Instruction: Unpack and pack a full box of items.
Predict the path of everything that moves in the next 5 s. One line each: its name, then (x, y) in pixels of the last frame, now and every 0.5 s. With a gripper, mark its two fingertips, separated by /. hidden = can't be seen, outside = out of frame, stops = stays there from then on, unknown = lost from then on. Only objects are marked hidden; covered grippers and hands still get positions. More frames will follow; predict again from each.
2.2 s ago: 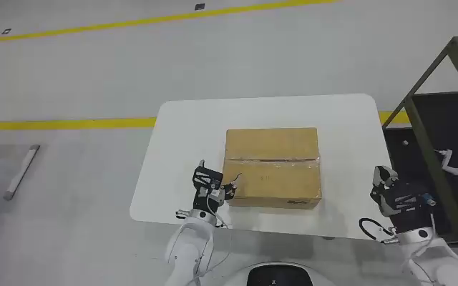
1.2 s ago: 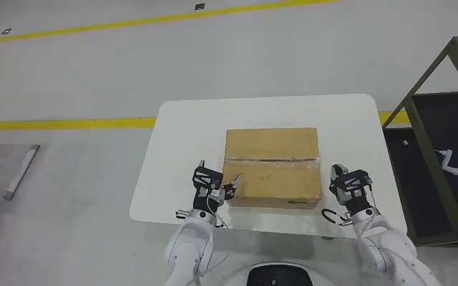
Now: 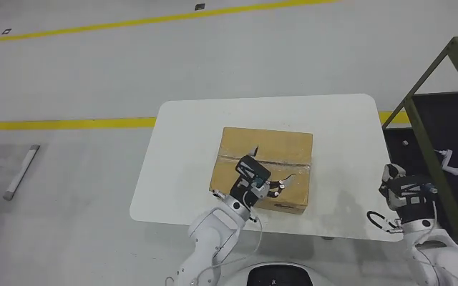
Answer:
clear packing tape strip: (264, 161) (264, 161) (264, 161) (264, 161) (264, 161) (264, 161) (263, 161) (245, 145) (215, 140) (193, 137) (175, 142)
robot's left gripper: (254, 145)/(297, 178) (262, 148)/(304, 183) (283, 151)/(317, 190) (277, 145)/(304, 184) (283, 150)/(297, 179) (288, 151)/(296, 168) (291, 158)/(291, 159) (261, 130)/(261, 131) (203, 111)/(203, 111) (172, 118)/(172, 119) (148, 129)/(150, 130)
robot's right gripper: (384, 164)/(384, 164) (395, 166)/(395, 166) (392, 167)/(393, 167) (398, 169)/(399, 169) (398, 171)/(399, 171) (399, 171)/(399, 171) (398, 171)/(398, 171) (393, 168)/(393, 168) (378, 165)/(379, 165) (372, 165)/(372, 165) (370, 166)/(371, 166)

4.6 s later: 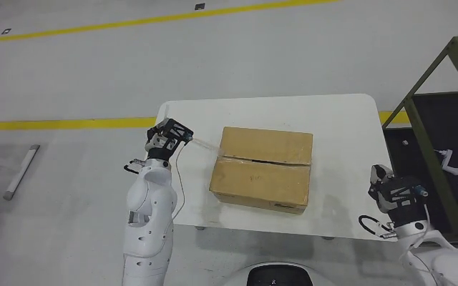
brown cardboard box: (263, 169) (263, 169) (263, 169) (263, 169) (263, 169) (263, 169) (263, 169) (267, 167) (272, 164) (277, 161) (277, 161)
clear packing tape strip: (189, 137) (171, 143) (190, 151) (208, 160) (211, 163) (211, 163) (211, 163) hidden hidden hidden hidden
robot's left gripper: (166, 120)/(166, 120) (144, 128)/(154, 134) (119, 120)/(158, 139) (220, 123)/(252, 155) (258, 138)/(276, 176) (260, 131)/(272, 167) (266, 133)/(275, 152) (282, 148)/(282, 148) (285, 117)/(295, 142) (290, 102)/(298, 138) (280, 93)/(298, 127)
robot's right gripper: (371, 165)/(371, 165) (371, 166)/(371, 166) (375, 166)/(375, 166) (382, 166)/(382, 166) (396, 172)/(397, 171) (400, 172)/(401, 172) (399, 172)/(400, 172) (400, 173)/(401, 173) (402, 172)/(403, 172) (411, 175)/(412, 174) (411, 175)/(412, 175)

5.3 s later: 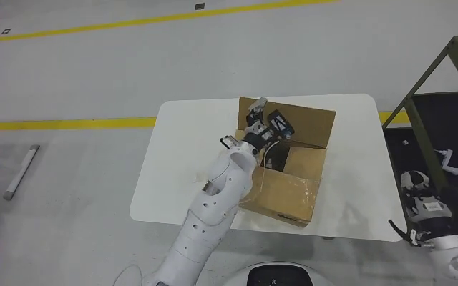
brown cardboard box: (277, 162) (277, 162) (277, 162) (277, 162) (277, 162) (277, 162) (279, 160) (283, 155) (284, 155) (285, 158) (285, 163)
small white spray bottle: (267, 176) (267, 176) (267, 176) (267, 176) (267, 176) (267, 176) (270, 174) (276, 171) stops
metal flange ring: hidden hidden hidden hidden hidden hidden (281, 181) (289, 176) stops
robot's left gripper: (260, 98)/(287, 132) (232, 128)/(262, 168) (231, 136)/(263, 177) (231, 136)/(263, 177) (231, 136)/(263, 177) (231, 136)/(263, 177) (226, 133)/(259, 173) (212, 126)/(251, 162) (215, 129)/(253, 166) stops
robot's right gripper: (403, 171)/(403, 171) (357, 187)/(357, 187) (336, 183)/(337, 182) (310, 188)/(323, 170) (306, 192)/(312, 178) (303, 207)/(304, 194) (301, 206)/(301, 206) (330, 180)/(330, 180) (327, 206)/(335, 183) (323, 232)/(332, 180) (316, 243)/(316, 226)

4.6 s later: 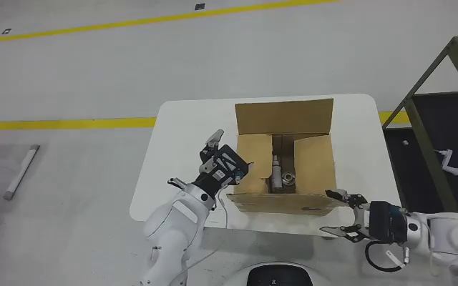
brown cardboard box: (285, 158) (285, 164) (285, 170) (286, 172) (286, 172) (285, 172) (280, 174) (276, 175) (274, 173) stops
robot's left gripper: (216, 129)/(253, 166) (218, 132)/(256, 169) (237, 134)/(273, 175) (277, 153)/(296, 198) (270, 153)/(292, 194) (268, 154)/(289, 193) (256, 152)/(273, 186) (250, 158)/(255, 164) (231, 135)/(241, 146) (188, 118)/(216, 144) (174, 129)/(203, 152)
robot's right gripper: (321, 234)/(327, 188) (317, 250)/(317, 227) (340, 244)/(345, 194) (385, 179)/(408, 162) (378, 171)/(379, 171) (364, 178)/(365, 177) (348, 179)/(349, 179) (340, 176)/(340, 176) (343, 174)/(343, 174) (342, 175)/(342, 175) (360, 172)/(362, 171)

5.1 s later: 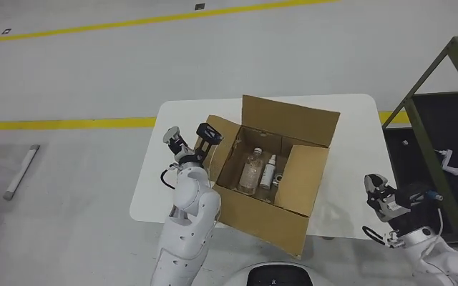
brown cardboard box: (270, 172) (269, 172) (264, 170) (262, 169) (262, 169) (262, 169) (262, 169) (262, 169) (264, 168) (268, 167) (271, 165)
clear plastic bottle: (251, 172) (250, 172) (243, 172) (240, 172) (238, 172) (235, 172) (234, 172) (235, 172) stops
small white spray bottle: (268, 172) (268, 172) (260, 170) stops
metal flange ring: (278, 179) (278, 179) (272, 176) (269, 175) hidden hidden hidden hidden hidden hidden hidden
robot's left gripper: (168, 129)/(198, 151) (155, 128)/(193, 147) (153, 122)/(194, 142) (207, 121)/(250, 143) (258, 160)/(296, 170) (264, 165)/(302, 174) (259, 170)/(296, 170) (275, 184)/(303, 169) (297, 174)/(315, 149) (333, 176)/(358, 157) (330, 188)/(359, 171)
robot's right gripper: (363, 175)/(364, 175) (338, 174)/(338, 174) (314, 158)/(315, 158) (323, 147)/(324, 147) (365, 170)/(365, 170) (385, 181)/(386, 181) (369, 188)/(370, 188) (365, 192)/(366, 192) (373, 180)/(375, 180) (412, 156)/(434, 157) (369, 150)/(384, 149)

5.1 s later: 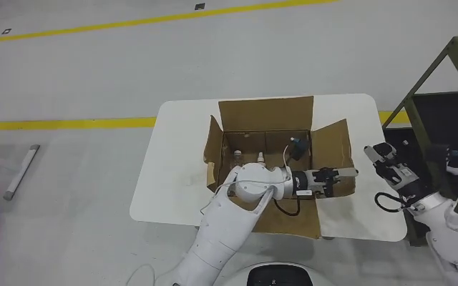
brown cardboard box: (271, 165) (271, 166) (285, 168) (294, 170) stops
clear plastic bottle: (238, 174) (237, 174) (252, 174) (261, 175) stops
small white spray bottle: (261, 170) (261, 171) (271, 171) (278, 172) stops
robot's left gripper: (330, 188)/(359, 172) (327, 185)/(355, 168) (302, 165)/(325, 144) (283, 166)/(311, 152) (258, 150)/(289, 139) (231, 141)/(266, 137) (223, 143)/(258, 139) (259, 142)/(295, 138) (258, 162)/(297, 171) (260, 161)/(299, 170) (254, 163)/(292, 174)
robot's right gripper: (363, 148)/(375, 146) (337, 155)/(344, 153) (358, 155)/(358, 155) (367, 165)/(369, 165) (364, 172)/(364, 172) (363, 172)/(364, 172) (364, 170)/(366, 170) (397, 146)/(441, 137) (375, 151)/(407, 133) (370, 155)/(370, 155) (374, 158)/(374, 158)

